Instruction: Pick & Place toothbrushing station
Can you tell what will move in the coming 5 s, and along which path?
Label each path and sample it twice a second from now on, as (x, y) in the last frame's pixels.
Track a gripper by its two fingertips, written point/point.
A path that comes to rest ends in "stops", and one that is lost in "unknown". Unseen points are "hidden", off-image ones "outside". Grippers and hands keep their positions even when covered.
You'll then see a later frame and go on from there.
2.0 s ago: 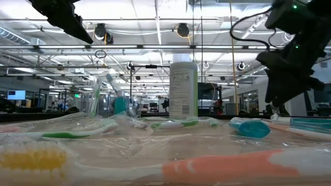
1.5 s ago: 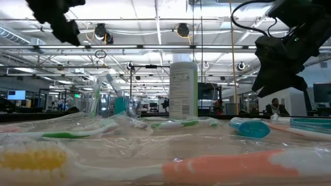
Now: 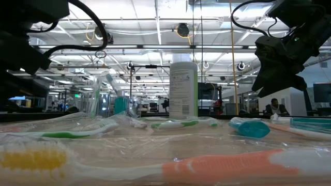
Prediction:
wrapped orange and white toothbrush: (6, 130) hidden hidden hidden (102, 70) (129, 49) (151, 49) (169, 47) (176, 47) (171, 49) (174, 45)
robot's left gripper: outside outside outside outside (73, 82)/(71, 83) (120, 42)/(119, 44) (138, 52)/(137, 53) (160, 49)/(159, 51) (167, 51)/(166, 51) (165, 54)/(165, 54) (172, 47)/(171, 48)
robot's right gripper: (254, 88)/(260, 93) (254, 88)/(260, 93) (254, 88)/(260, 93) (254, 88)/(259, 93) (229, 66)/(233, 73) (198, 42)/(200, 49) (170, 49)/(170, 58) (169, 50)/(170, 59) (169, 51)/(170, 61) (169, 50)/(170, 60) (169, 46)/(169, 55)

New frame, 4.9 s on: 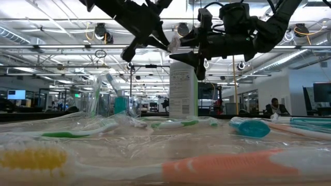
wrapped orange and white toothbrush: (174, 44) (175, 48) (175, 51) (174, 54) (172, 52) (172, 49) (172, 46) (171, 46) stops
robot's left gripper: (171, 49)/(171, 49) (168, 49)/(168, 49) (172, 44)/(171, 45) (172, 41)/(171, 42) (173, 38)/(171, 42) (164, 17)/(161, 28) (155, 24)/(154, 21) (176, 32)/(177, 26) (175, 36)/(176, 31) (167, 25)/(168, 19) (169, 32)/(170, 26)
robot's right gripper: (169, 46)/(170, 56) (169, 45)/(169, 55) (169, 45)/(169, 51) (169, 48)/(169, 50) (169, 48)/(169, 50) (169, 48)/(169, 50) (169, 39)/(169, 40) stops

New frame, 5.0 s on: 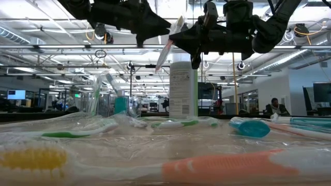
wrapped orange and white toothbrush: (170, 44) (170, 44) (170, 44) (170, 44) (169, 45) (153, 43) (126, 39) (106, 47) (96, 74) (92, 81) (89, 86)
robot's left gripper: (169, 32)/(170, 26) (172, 29)/(171, 17) (178, 36)/(179, 25) (178, 34)/(179, 31) (178, 33)/(178, 32) (169, 25)/(169, 25) (132, 5)/(132, 5) (111, 42)/(112, 42) (101, 61)/(101, 61) (95, 72)/(95, 72) (93, 76)/(93, 76)
robot's right gripper: (169, 38)/(169, 40) (169, 38)/(169, 40) (169, 38)/(169, 40) (169, 38)/(169, 40) (169, 40)/(169, 44) (174, 38)/(173, 45) stops

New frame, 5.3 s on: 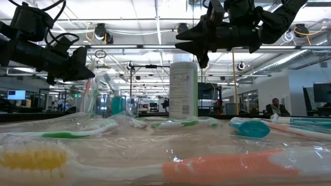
wrapped orange and white toothbrush: (88, 87) (89, 87) (89, 87) (90, 87) (90, 87) (90, 87) (91, 87) (92, 87) (92, 85) (93, 83) (92, 80)
robot's left gripper: (92, 77)/(95, 75) (95, 71)/(99, 69) (94, 73)/(98, 72) (98, 73)/(98, 73) (97, 76)/(98, 75) (97, 76)/(99, 75) (98, 74)/(103, 71) (100, 72)/(104, 69) (102, 69)/(106, 66) (104, 60)/(107, 56) (104, 51)/(106, 47)

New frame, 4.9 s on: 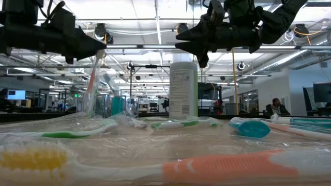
wrapped orange and white toothbrush: (93, 79) (91, 83) (91, 85) stops
robot's left gripper: (105, 50)/(107, 46) (98, 62)/(102, 60) (95, 66)/(102, 66) (99, 50)/(107, 49) (108, 31)/(113, 26) (121, 26)/(122, 17) (127, 30)/(128, 23) stops
robot's right gripper: (176, 37)/(175, 44) (176, 37)/(175, 44) (176, 37)/(175, 44) (176, 37)/(175, 44) (176, 37)/(175, 44) (176, 37)/(175, 44) (176, 38)/(175, 44) (177, 44)/(176, 50) (195, 67)/(197, 73) (252, 92)/(257, 93) (287, 105)/(296, 105)

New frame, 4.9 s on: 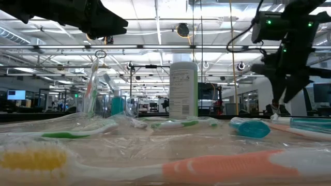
wrapped blue and white toothbrush: (275, 118) (275, 118) (272, 118) (260, 114) (249, 109) (232, 99) (207, 44) (164, 30) (132, 45) (128, 63) (130, 82)
robot's left gripper: (127, 30)/(128, 23) (127, 30)/(128, 23) (127, 30)/(128, 23) (127, 30)/(128, 23) (127, 30)/(128, 23) (127, 30)/(128, 23) (124, 17)/(125, 8) (118, 7)/outside (118, 9)/(118, 1) stops
robot's right gripper: (281, 100)/(289, 99) (278, 113)/(287, 114) (268, 113)/(277, 114) (269, 120)/(277, 121) (265, 119)/(267, 120) (221, 89)/(221, 89) (200, 29)/(200, 29) (162, 16)/(162, 16) (129, 36)/(129, 36) (132, 59)/(132, 59) (132, 71)/(132, 71)

